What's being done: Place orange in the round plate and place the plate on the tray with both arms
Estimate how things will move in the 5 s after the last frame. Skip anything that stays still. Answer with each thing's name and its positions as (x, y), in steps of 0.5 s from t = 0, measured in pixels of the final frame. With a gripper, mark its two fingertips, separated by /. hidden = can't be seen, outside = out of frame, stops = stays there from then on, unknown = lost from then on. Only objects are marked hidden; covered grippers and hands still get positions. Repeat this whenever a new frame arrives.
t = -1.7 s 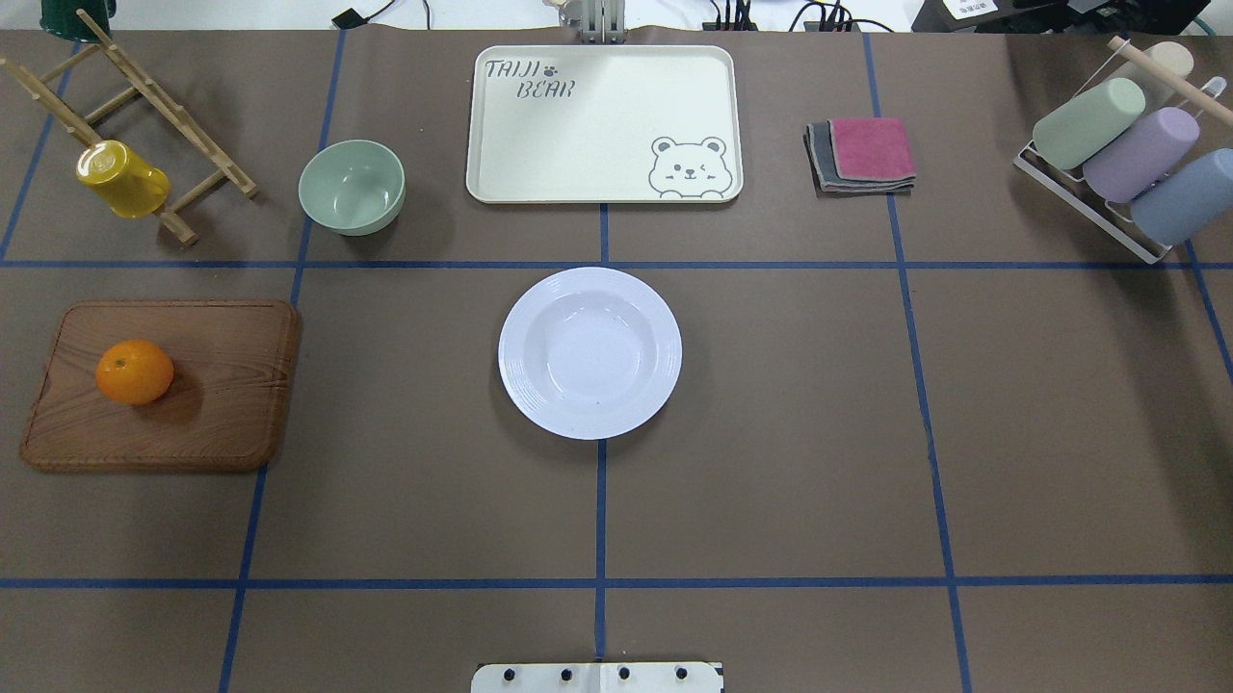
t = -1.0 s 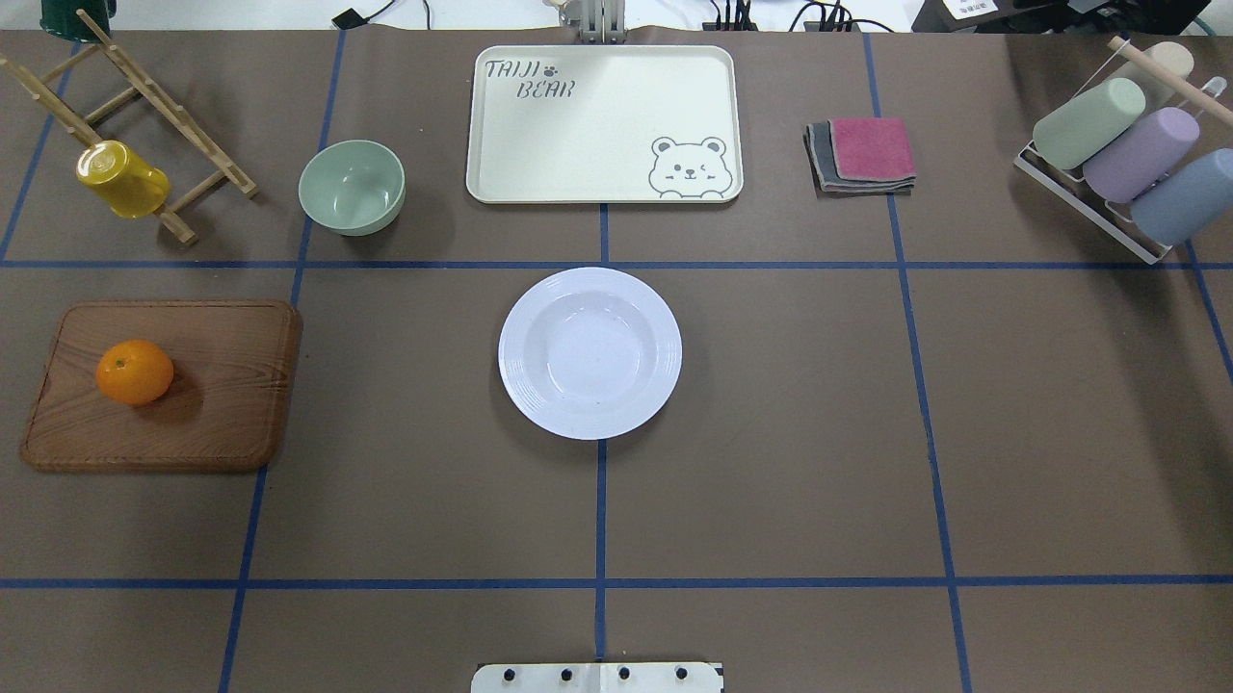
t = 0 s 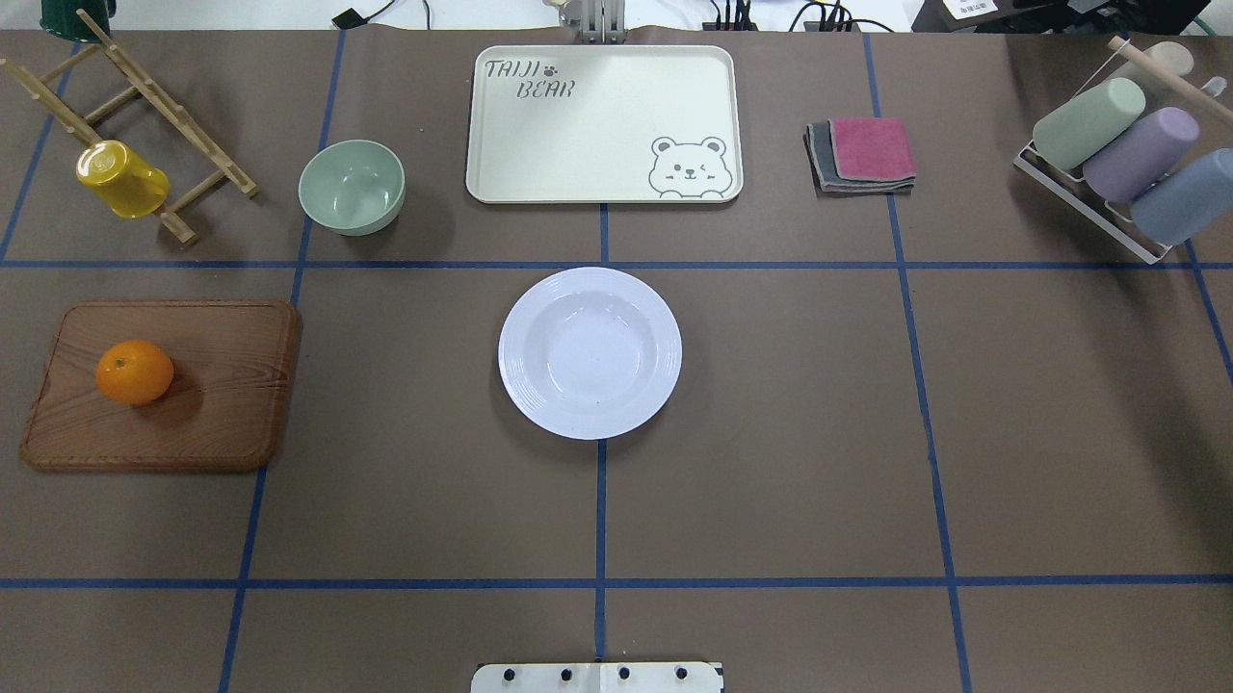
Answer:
orange: (135, 372) (135, 372) (135, 372) (134, 373) (131, 375) (129, 377) (135, 379) (141, 380) (212, 371) (351, 350) (490, 330)
robot's left gripper: outside outside outside/(49, 286) (50, 325)/(127, 336) (83, 339)/(153, 353) (106, 349)/(172, 361) (105, 357)/(171, 370) (119, 369)/(177, 381) (152, 350)/(210, 362) (335, 315)/(400, 318) (503, 322)/(566, 318)

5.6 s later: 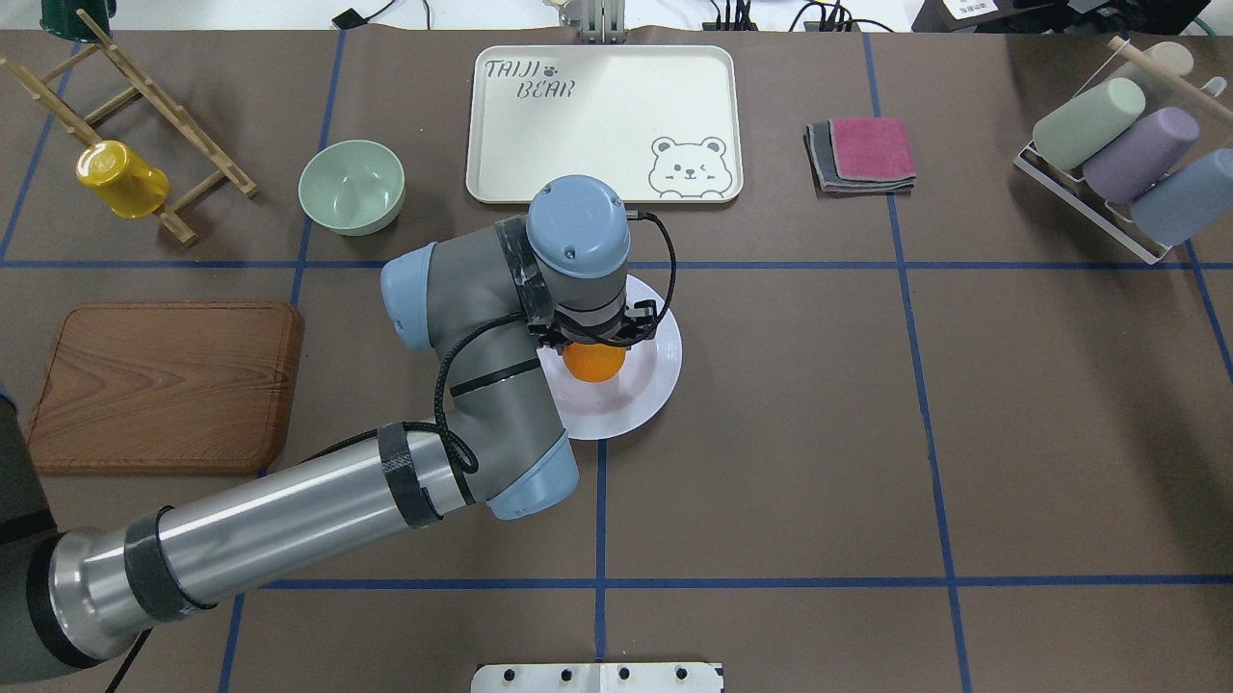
robot's left gripper: (563, 343)/(623, 339) (566, 354)/(626, 351) (499, 309)/(575, 311) (217, 247)/(300, 272) outside outside outside outside stops
robot's right gripper: outside outside outside (1142, 206)/(1222, 200) (977, 255)/(1056, 261) (826, 312)/(892, 344) (729, 354)/(780, 394) (672, 391)/(715, 423) (647, 394)/(674, 414) (651, 387)/(674, 405) (647, 372)/(669, 391)

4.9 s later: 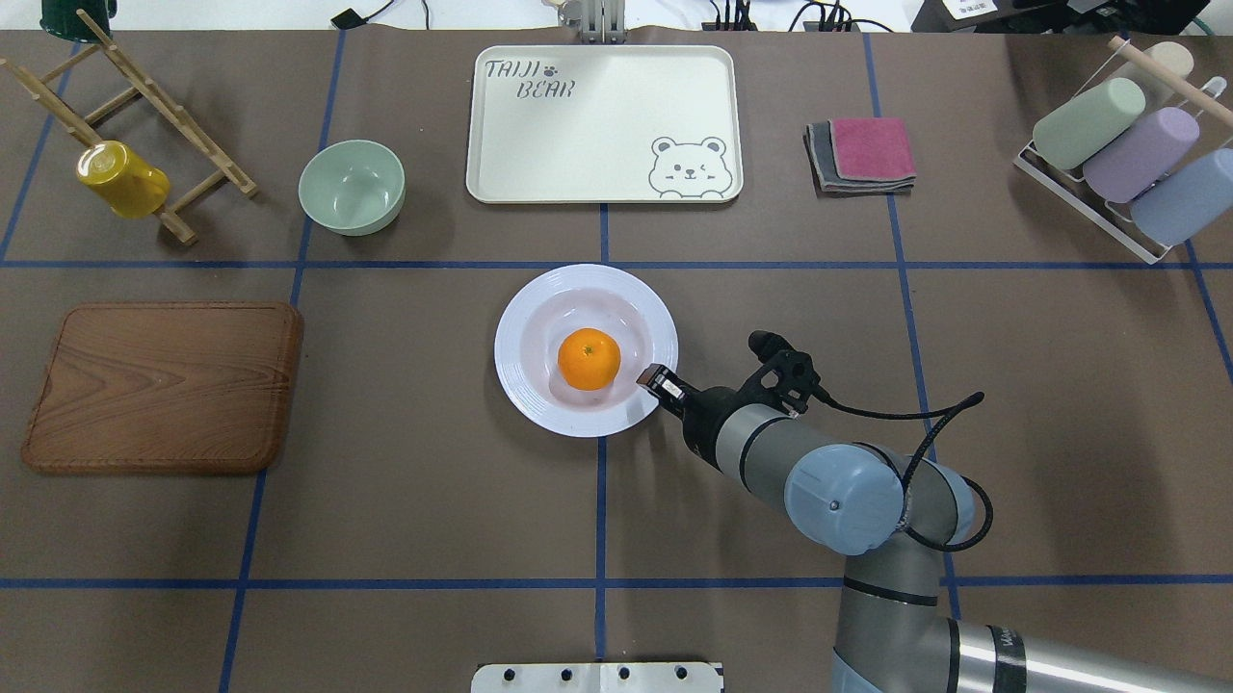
orange: (588, 358) (584, 360) (578, 358) (577, 357) (570, 352) (563, 347) (562, 334) (562, 313) (564, 295) (568, 284) (568, 247)
white round plate: (586, 350) (579, 350) (574, 350) (573, 349) (567, 344) (561, 339) (564, 332) (574, 322) (583, 312) (586, 299) (586, 266)
robot's right gripper: (646, 375)/(669, 393) (646, 368)/(668, 386) (646, 358)/(669, 377) (650, 363)/(673, 383) (635, 363)/(656, 381) (633, 359)/(638, 364) (636, 340)/(638, 342) (649, 333)/(651, 336) (655, 330)/(657, 333) (655, 312)/(657, 315) (660, 281)/(661, 284)

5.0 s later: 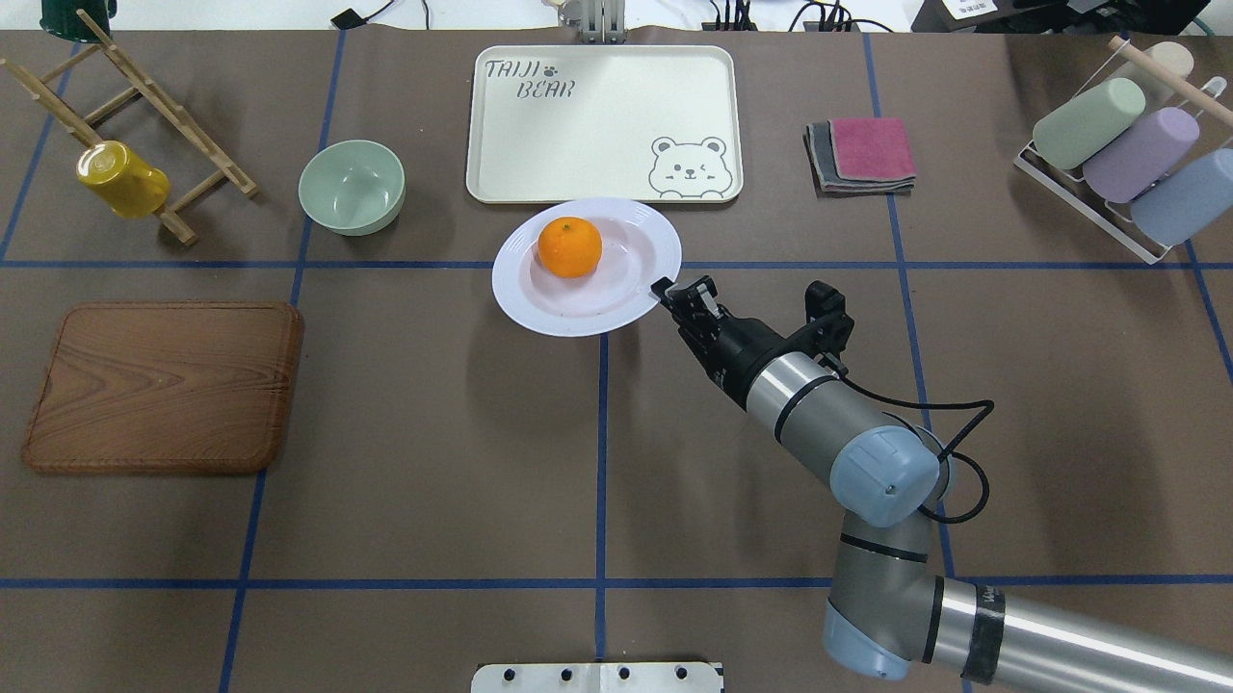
orange: (568, 246) (593, 165) (587, 113) (590, 99) (597, 102) stops
white round plate: (586, 266) (608, 181) (598, 126) (599, 109) (605, 117) stops
robot's right gripper: (661, 280)/(661, 283) (674, 195)/(675, 198) (647, 138)/(648, 141) (639, 118)/(640, 122) (653, 125)/(671, 159) (691, 132)/(750, 171) (898, 93)/(975, 98) (1204, 87)/outside outside outside outside

